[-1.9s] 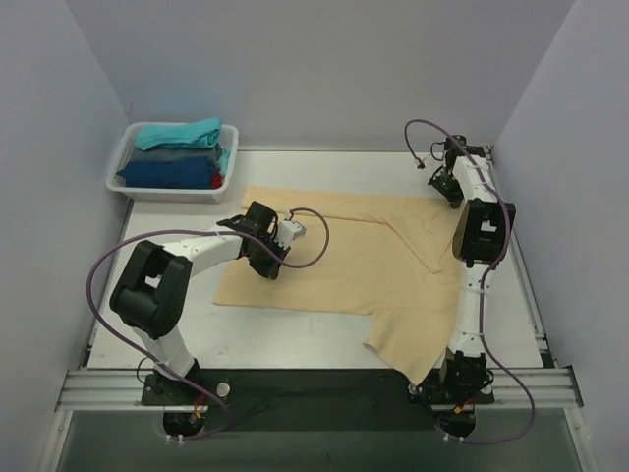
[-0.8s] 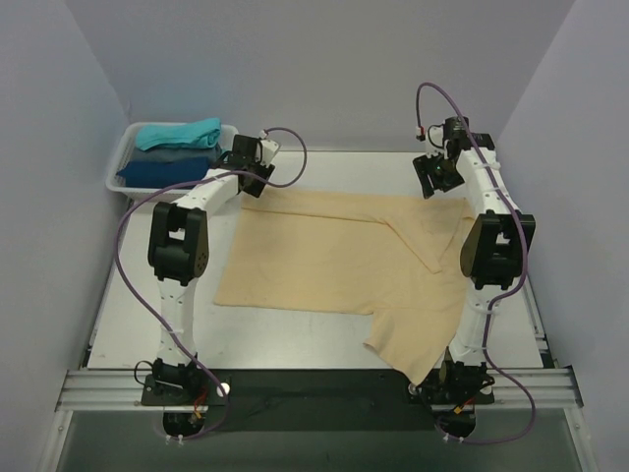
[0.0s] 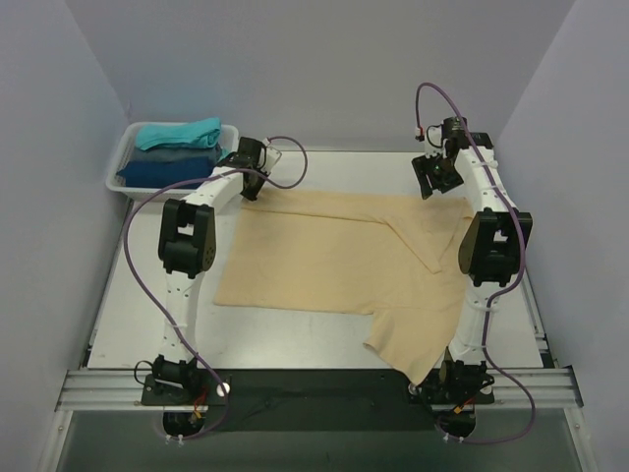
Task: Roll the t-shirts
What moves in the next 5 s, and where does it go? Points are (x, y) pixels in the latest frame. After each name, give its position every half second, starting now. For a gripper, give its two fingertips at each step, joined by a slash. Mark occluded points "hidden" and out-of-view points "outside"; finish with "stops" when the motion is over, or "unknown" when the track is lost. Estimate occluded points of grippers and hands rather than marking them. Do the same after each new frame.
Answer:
robot's left gripper: (246, 195)/(251, 198) (245, 199)/(245, 199) (243, 204)/(243, 204) (241, 218)/(241, 218) (241, 217)/(241, 217) (240, 218)/(240, 218) (240, 217)/(240, 217) (239, 216)/(239, 216) (239, 217)/(239, 217) (236, 212)/(236, 212) (232, 186)/(236, 189)
robot's right gripper: (424, 198)/(442, 192) (425, 198)/(442, 192) (424, 206)/(440, 200) (408, 230)/(421, 223) (413, 222)/(423, 216) (410, 220)/(420, 215) (413, 220)/(416, 219) (411, 220)/(413, 219) (401, 244)/(403, 243) (378, 258)/(383, 255) (392, 228)/(398, 225)

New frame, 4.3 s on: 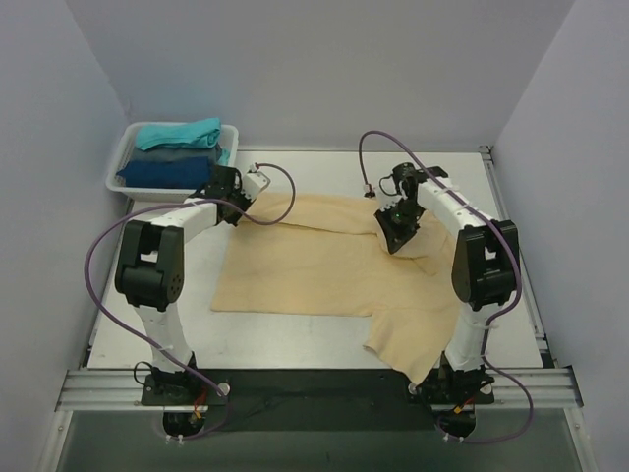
pale yellow t-shirt: (358, 269) (357, 269) (357, 269) (357, 264) (362, 247) (365, 240) stops
robot's left gripper: (237, 214)/(237, 214) (227, 196)/(230, 198) (244, 191)/(246, 193) (246, 197)/(247, 198) (252, 179)/(255, 181) (259, 179)/(263, 181) (246, 217)/(249, 219) stops
robot's right gripper: (390, 252)/(392, 251) (371, 234)/(377, 231) (435, 225)/(442, 223) (448, 211)/(454, 207) (457, 184)/(463, 179) (413, 185)/(421, 178) (380, 223)/(387, 216) (379, 226)/(385, 220) (378, 226)/(383, 222) (379, 226)/(380, 224) (373, 221)/(374, 219)

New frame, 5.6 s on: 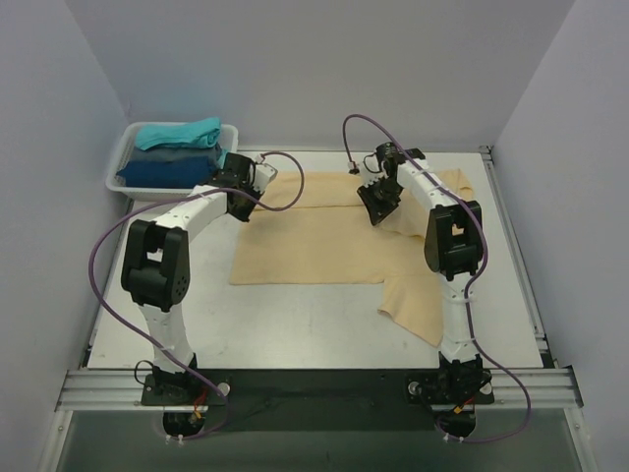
robot's left gripper: (244, 215)/(247, 217) (246, 215)/(248, 217) (247, 216)/(249, 218) (247, 216)/(249, 218) (248, 217)/(251, 218) (245, 210)/(251, 214) (246, 213)/(253, 218) (240, 223)/(247, 228) (235, 217)/(241, 222) (230, 218)/(236, 222) (229, 218)/(236, 222)
robot's right gripper: (373, 224)/(378, 221) (377, 225)/(382, 221) (378, 229)/(383, 225) (377, 228)/(379, 227) (369, 225)/(374, 221) (401, 235)/(412, 223) (430, 347)/(422, 327) (433, 351)/(424, 336) (439, 352)/(430, 339) stops

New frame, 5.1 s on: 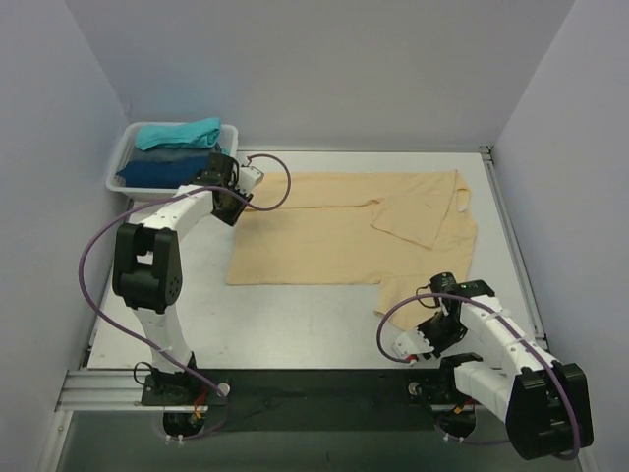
pale yellow t-shirt: (362, 240) (361, 239) (360, 237) (360, 236) (360, 236) (359, 235) (358, 230) (357, 221) (357, 214) stops
robot's left gripper: (229, 217)/(236, 222) (225, 223)/(231, 227) (220, 262)/(228, 265) (219, 279)/(230, 281) (226, 283)/(234, 284) (229, 282)/(229, 282) (230, 258)/(230, 258) (232, 236)/(232, 236) (234, 212)/(234, 212) (233, 209)/(233, 209) (235, 206)/(239, 208)
robot's right gripper: (434, 348)/(430, 344) (429, 310)/(428, 307) (428, 314)/(428, 310) (427, 310)/(428, 307) (426, 307)/(426, 304) (433, 301)/(434, 298) (459, 267)/(461, 265) (474, 224)/(477, 222) (469, 195)/(471, 193) (464, 176)/(467, 174) (448, 171)/(453, 167)

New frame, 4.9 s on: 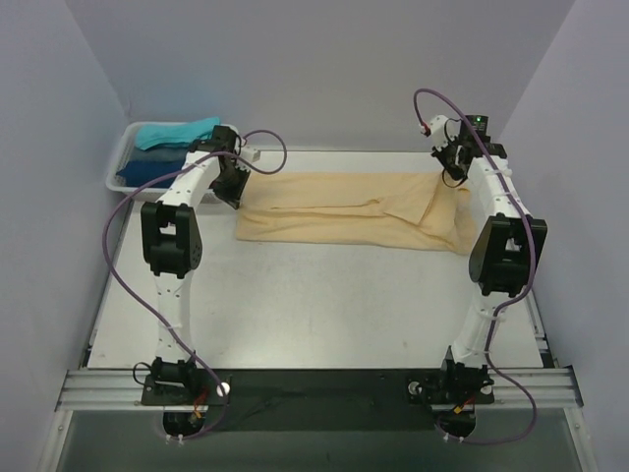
robot's left gripper: (236, 208)/(237, 208) (235, 196)/(242, 200) (250, 228)/(255, 230) stops
robot's right gripper: (450, 170)/(452, 168) (441, 174)/(455, 164) (418, 214)/(427, 201) (412, 228)/(416, 214) (416, 224)/(417, 220) (407, 199)/(407, 196) (388, 183)/(392, 171) (426, 175)/(444, 162) (459, 230)/(477, 225) (453, 249)/(464, 245) (469, 255)/(472, 254)

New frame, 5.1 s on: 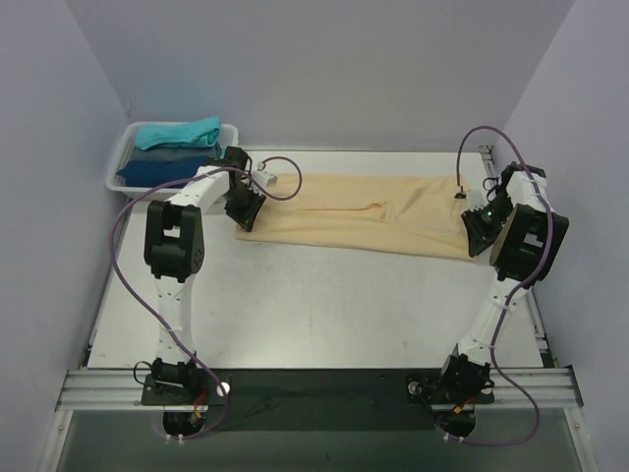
pale yellow t-shirt: (359, 213) (357, 214) (357, 214) (357, 219) (357, 227) (346, 243) (341, 246) (332, 248) (326, 246) (325, 248) (328, 255)
robot's left gripper: (245, 228)/(250, 231) (236, 220)/(243, 228) (244, 223)/(248, 237) (247, 236)/(247, 240) (245, 268)/(245, 268) (261, 283)/(260, 290) (266, 292)/(266, 292) (296, 319)/(296, 320) (312, 298)/(311, 302) (304, 316)/(304, 319) (335, 328)/(335, 331)
robot's right gripper: (471, 256)/(475, 255) (472, 239)/(482, 235) (446, 220)/(456, 216) (445, 221)/(455, 216) (425, 219)/(432, 214) (411, 211)/(417, 206) (407, 212)/(409, 208) (370, 183)/(371, 179) (380, 163)/(387, 157) (383, 200)/(385, 197) (364, 186)/(365, 183)

